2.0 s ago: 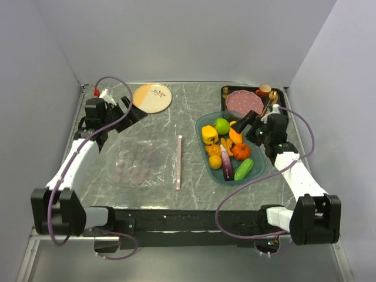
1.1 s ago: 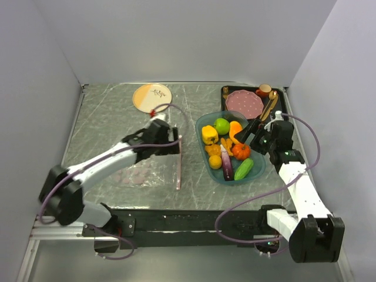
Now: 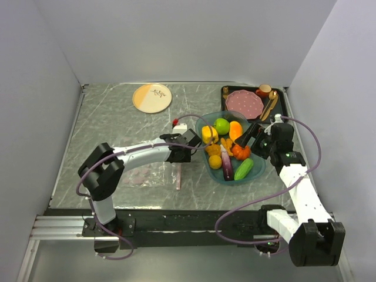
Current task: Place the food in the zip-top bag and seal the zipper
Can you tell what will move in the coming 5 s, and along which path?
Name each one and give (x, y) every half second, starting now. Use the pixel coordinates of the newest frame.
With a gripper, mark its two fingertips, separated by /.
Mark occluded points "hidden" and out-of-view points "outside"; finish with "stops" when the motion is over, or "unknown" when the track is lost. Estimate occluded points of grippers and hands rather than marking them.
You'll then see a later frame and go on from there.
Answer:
clear zip-top bag with pink dots: (145, 163) (145, 163) (145, 161) (147, 156) (149, 155) (151, 154) (152, 155) (149, 156) (144, 156) (146, 154) (146, 153)
robot's left gripper: (171, 158)/(184, 158) (174, 159)/(180, 159) (176, 160)/(176, 160) (174, 143)/(174, 143) (176, 143)/(176, 143) (179, 142)/(179, 142) (173, 142)/(173, 142) (161, 140)/(161, 140) (165, 144)/(165, 144) (169, 143)/(169, 143) (171, 142)/(171, 142)
robot's right gripper: (236, 140)/(250, 148) (236, 140)/(250, 148) (236, 141)/(251, 148) (225, 143)/(225, 143) (194, 145)/(194, 145) (180, 149)/(180, 149) (179, 146)/(179, 146) (182, 150)/(182, 150) (186, 135)/(191, 136) (216, 140)/(226, 143) (225, 160)/(234, 162)

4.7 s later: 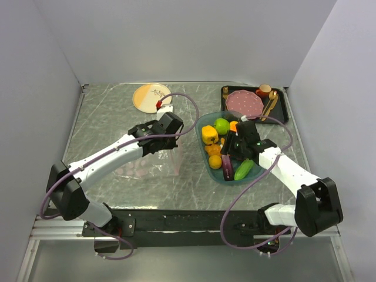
clear zip-top bag with pink dots: (146, 153) (146, 153) (146, 152) (147, 152) (150, 152) (153, 149) (155, 147) (157, 147) (157, 151) (157, 156) (156, 157)
purple eggplant: (227, 164) (227, 160) (227, 157) (222, 144) (199, 133) (188, 135) (182, 140) (170, 145) (150, 150) (142, 150) (141, 148)
robot's left gripper: (171, 142)/(171, 142) (170, 142)/(170, 142) (170, 141)/(170, 141) (171, 141)/(171, 141) (176, 141)/(176, 141) (175, 139)/(175, 139) (175, 134)/(175, 134) (169, 130)/(170, 130) (163, 118)/(163, 118) (168, 133)/(174, 131) (170, 168)/(183, 170)
robot's right gripper: (221, 152)/(232, 154) (224, 162)/(232, 164) (227, 156)/(230, 157) (225, 141)/(229, 143) (198, 129)/(201, 131) (182, 134)/(186, 136) (179, 138)/(184, 139) (170, 141)/(183, 143) (203, 126)/(215, 129) (213, 146)/(229, 149) (218, 149)/(233, 153)

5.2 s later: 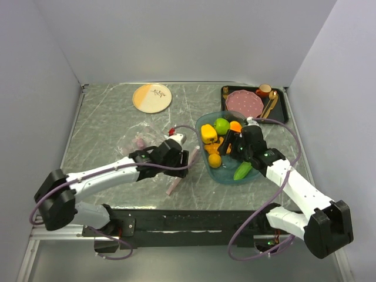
clear zip-top bag with pink dots: (156, 157) (156, 157) (156, 156) (163, 153) (163, 149) (163, 147) (163, 145) (163, 145) stops
purple eggplant: (141, 147) (141, 147) (139, 147) (145, 150) (151, 151) (150, 150) (150, 150) (151, 150) (152, 150) (152, 150) hidden
small round orange: (214, 160) (214, 160) (214, 160) (214, 160) (214, 160) (216, 161) (216, 147) (197, 141) (189, 141) (185, 148) (166, 155)
robot's left gripper: (175, 169)/(187, 172) (174, 169)/(183, 172) (178, 168)/(178, 168) (185, 154)/(185, 154) (181, 148)/(181, 148) (179, 145)/(179, 145) (178, 144)/(178, 144) (179, 143)/(179, 143) (180, 143)/(180, 143) (179, 139)/(179, 139) (176, 137)/(176, 137)
robot's right gripper: (219, 149)/(235, 153) (219, 149)/(235, 154) (220, 150)/(235, 155) (215, 156)/(231, 161) (209, 154)/(224, 158) (209, 157)/(222, 161) (213, 146)/(223, 149) (193, 136)/(201, 139) (183, 136)/(192, 139) (180, 140)/(192, 142) (202, 128)/(216, 133)

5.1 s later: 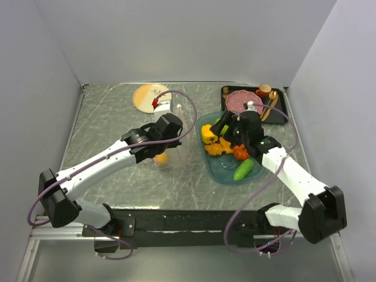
knobbly orange ginger root: (218, 147) (217, 146) (216, 145) (218, 138) (209, 134) (194, 134) (186, 144) (173, 145) stops
robot's right gripper: (210, 129)/(224, 136) (214, 145)/(226, 154) (216, 148)/(219, 150) (224, 139)/(225, 139) (211, 135)/(212, 136) (196, 138)/(197, 138) (186, 145)/(190, 144) (192, 135)/(203, 135) (210, 132)/(225, 136) (201, 125)/(217, 129) (201, 132)/(216, 136)

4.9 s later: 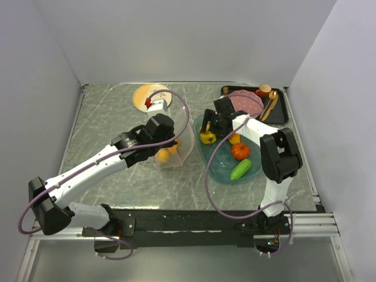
small round orange: (163, 156) (163, 156) (162, 156) (161, 155) (162, 155) (164, 155) (160, 155) (159, 149) stops
yellow bell pepper: (208, 135) (206, 134) (210, 133) (208, 127) (196, 133) (189, 141) (173, 148) (169, 140) stops
robot's left gripper: (174, 135)/(174, 135) (174, 135)/(174, 135) (174, 136)/(174, 136) (175, 137)/(175, 137) (178, 136)/(178, 136) (178, 135)/(178, 135) (178, 135)/(178, 135) (171, 123)/(171, 123) (175, 126)/(175, 126) stops
robot's right gripper: (202, 132)/(217, 136) (200, 132)/(214, 136) (203, 135)/(217, 139) (207, 121)/(221, 125) (186, 136)/(200, 138) (182, 135)/(196, 137) (187, 130)/(202, 133) (219, 123)/(236, 130) (213, 122)/(230, 127) (212, 124)/(228, 128) (213, 127)/(226, 131)

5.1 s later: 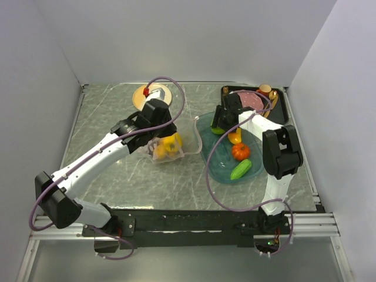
purple eggplant: (152, 143) (152, 143) (152, 143) (151, 143) (151, 143) (151, 143) (151, 143) (151, 143) (150, 143) (144, 141) (143, 141)
small round orange: (160, 151) (160, 151) (160, 151) (159, 151) (159, 151) (161, 151) (160, 152) (160, 152) (159, 152) (153, 148) (152, 147)
green apple: (219, 126) (217, 126) (218, 122) (202, 129) (191, 139) (190, 142) (189, 145) (189, 145) (187, 146) (171, 147) (170, 147)
orange-yellow mango: (235, 133) (235, 133) (235, 133) hidden hidden hidden (234, 133) (234, 133) (233, 133) (229, 130) (224, 121)
robot's right gripper: (214, 127)/(225, 130) (212, 127)/(224, 131) (214, 126)/(226, 129) (200, 131)/(211, 132) (185, 138)/(197, 139) (184, 131)/(202, 132) (217, 121)/(235, 126) (223, 129)/(241, 132) (223, 135)/(240, 137) (223, 135)/(232, 137) (219, 125)/(228, 127)

